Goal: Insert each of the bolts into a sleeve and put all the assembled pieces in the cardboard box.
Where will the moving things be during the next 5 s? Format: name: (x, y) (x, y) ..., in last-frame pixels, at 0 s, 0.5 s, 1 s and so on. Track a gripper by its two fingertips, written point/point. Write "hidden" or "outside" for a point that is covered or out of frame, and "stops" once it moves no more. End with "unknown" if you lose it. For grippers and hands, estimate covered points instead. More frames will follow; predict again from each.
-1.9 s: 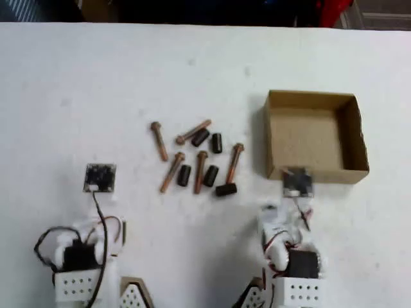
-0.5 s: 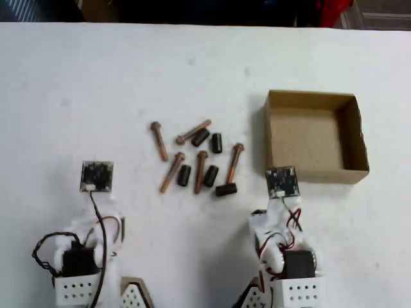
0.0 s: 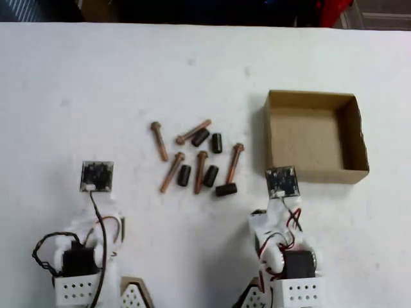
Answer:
right gripper: (263, 215)/(268, 214) (252, 207)/(258, 206) (256, 215)/(261, 212) (258, 198)/(264, 194) (254, 180)/(260, 175) (240, 160)/(247, 154) (235, 182)/(236, 168) (232, 195)/(229, 177) (230, 198)/(226, 179) stops

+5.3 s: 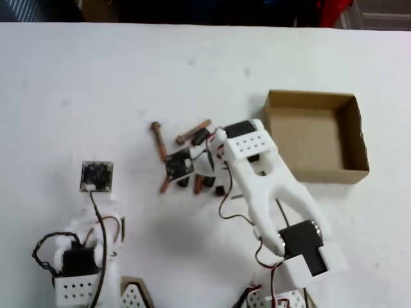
right gripper: (229, 198)/(225, 178) (229, 198)/(225, 178) (229, 198)/(225, 178) (229, 198)/(225, 178) (229, 198)/(225, 178) (228, 197)/(225, 180) (227, 196)/(224, 182) (227, 196)/(224, 184) (227, 195)/(225, 184) (232, 191)/(236, 180) (240, 196)/(247, 187)

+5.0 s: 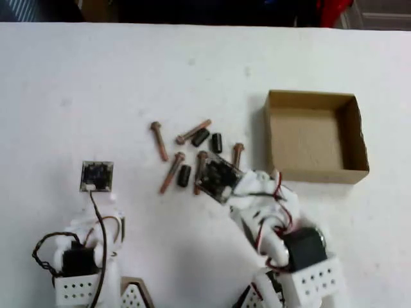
copper bolt: (159, 141) (159, 141) (159, 141) (159, 141) (159, 141) (159, 141) (159, 141) (159, 141) (159, 141) (157, 143) (149, 146)
black sleeve: hidden hidden hidden hidden (232, 172) (232, 171) (232, 171) (232, 171) (232, 171) (232, 171) (220, 173)
left gripper: (105, 219)/(110, 219) (105, 219)/(110, 219) (103, 218)/(109, 218) (99, 203)/(104, 203) (96, 189)/(101, 189) (119, 163)/(134, 165) (144, 138)/(169, 142) (147, 132)/(175, 132) (146, 134)/(170, 129) (150, 136)/(163, 133) (145, 138)/(153, 138)
right gripper: (240, 196)/(247, 187) (230, 191)/(239, 182) (231, 185)/(241, 178) (231, 180)/(241, 172) (226, 174)/(238, 167) (225, 173)/(238, 166) (225, 172)/(238, 165) (225, 172)/(238, 165) (225, 172)/(238, 165) (225, 172)/(238, 165) (214, 174)/(227, 168)

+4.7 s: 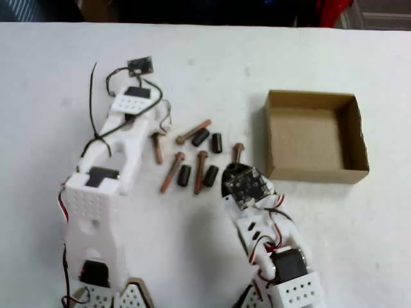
copper bolt: (156, 144) (145, 148) (145, 152) (146, 156) (152, 126) (161, 115) (173, 122) (185, 130) (189, 135) (187, 137) (190, 148)
black sleeve: (232, 171) (213, 174) (209, 167) (205, 160) (204, 160) (204, 162) (203, 163) (201, 164) stops
left gripper: (151, 136)/(159, 135) (141, 139)/(150, 141) (142, 142)/(151, 143) (142, 144)/(151, 146) (148, 116)/(158, 118) (157, 106)/(169, 109) (168, 114)/(181, 117) (178, 122)/(194, 126) (183, 128)/(199, 132) (180, 130)/(197, 133) (182, 142)/(199, 145)
right gripper: (225, 172)/(238, 165) (207, 176)/(219, 169) (202, 167)/(215, 161) (197, 159)/(212, 152) (196, 158)/(211, 152) (195, 160)/(210, 154) (194, 162)/(209, 156) (193, 164)/(207, 158) stops

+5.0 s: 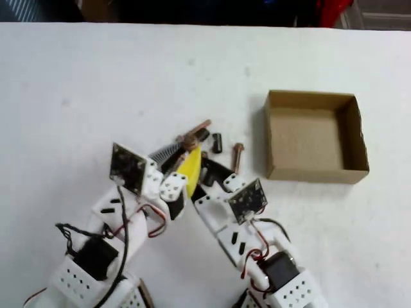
copper bolt: (190, 148) (193, 158) (199, 163) (224, 156) (263, 154) (287, 141) (288, 136) (288, 137) (289, 137) hidden hidden
black sleeve: (198, 165) (197, 165) (200, 163) (224, 155) (264, 151) (287, 138) hidden hidden (289, 130) hidden hidden
left gripper: (182, 142)/(199, 145) (185, 153)/(202, 155) (173, 140)/(208, 154) (125, 127)/(156, 130) (109, 169)/(114, 169) (116, 187)/(123, 187) (108, 185)/(114, 185) (106, 185)/(112, 184) (104, 182)/(110, 181) (97, 177)/(102, 176) (102, 182)/(107, 182)
right gripper: (191, 166)/(205, 159) (190, 166)/(205, 160) (193, 164)/(208, 158) (216, 155)/(232, 150) (256, 150)/(273, 147) (280, 137)/(295, 134) (282, 130)/(295, 128) (282, 130)/(295, 129) (281, 131)/(300, 129) (266, 121)/(287, 115) (214, 142)/(235, 132)

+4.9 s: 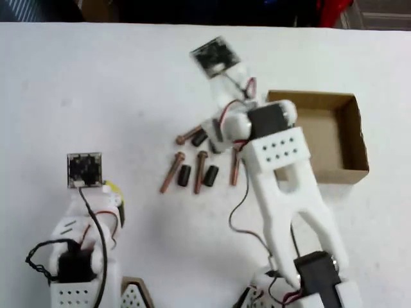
right gripper: (214, 142)/(235, 132) (216, 145)/(237, 135) (211, 143)/(230, 136) (206, 146)/(226, 140) (210, 145)/(224, 141) (212, 144)/(224, 140) (213, 142)/(225, 139) (225, 151)/(237, 146) (236, 160)/(248, 154) (236, 171)/(248, 164) (231, 180)/(243, 173)

